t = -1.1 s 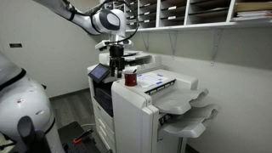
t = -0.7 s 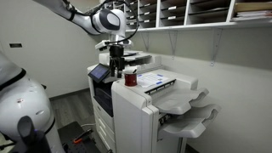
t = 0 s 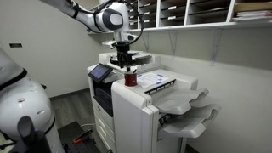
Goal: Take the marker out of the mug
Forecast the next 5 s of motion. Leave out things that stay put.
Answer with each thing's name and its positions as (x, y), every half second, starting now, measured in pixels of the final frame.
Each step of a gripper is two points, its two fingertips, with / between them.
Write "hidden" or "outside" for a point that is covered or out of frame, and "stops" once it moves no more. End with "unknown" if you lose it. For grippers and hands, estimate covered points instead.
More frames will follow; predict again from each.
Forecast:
orange and black marker: (132, 75) (132, 75) (132, 75) (132, 75) (132, 75) (131, 71) (132, 65) (140, 66) (149, 67) (152, 70) (152, 73)
gripper: (129, 71)/(122, 68) (132, 72)/(127, 70) (132, 73)/(131, 72) (134, 75)/(131, 74) (134, 76)/(133, 75) (134, 68)/(133, 68) (135, 61)/(134, 61) (146, 64)/(146, 63) (152, 66)/(152, 65) (153, 74)/(154, 73) (148, 74)/(152, 71)

